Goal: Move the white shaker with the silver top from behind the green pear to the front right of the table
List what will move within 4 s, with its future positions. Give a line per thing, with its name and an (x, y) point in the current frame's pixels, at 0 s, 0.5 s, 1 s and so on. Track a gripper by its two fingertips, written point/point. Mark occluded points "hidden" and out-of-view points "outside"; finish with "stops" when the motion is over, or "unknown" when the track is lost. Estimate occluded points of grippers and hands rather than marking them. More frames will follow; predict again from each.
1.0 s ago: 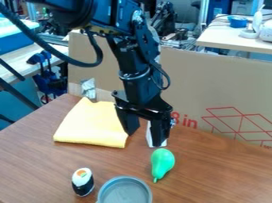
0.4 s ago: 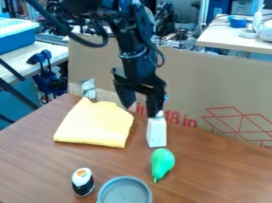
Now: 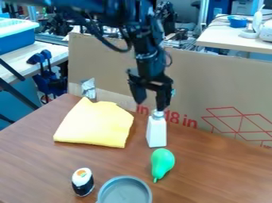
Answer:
white shaker with silver top: (156, 130) (157, 129) (157, 129) (157, 129) (157, 129) (178, 112) (217, 145) (219, 172) (220, 179)
black robot gripper: (141, 103)/(161, 110) (142, 105)/(161, 112) (147, 114)/(168, 122) (148, 110)/(168, 117) (151, 115)/(163, 120) (169, 96)/(185, 101) (211, 126)/(225, 134) (214, 153)/(228, 164) (211, 157)/(229, 171)

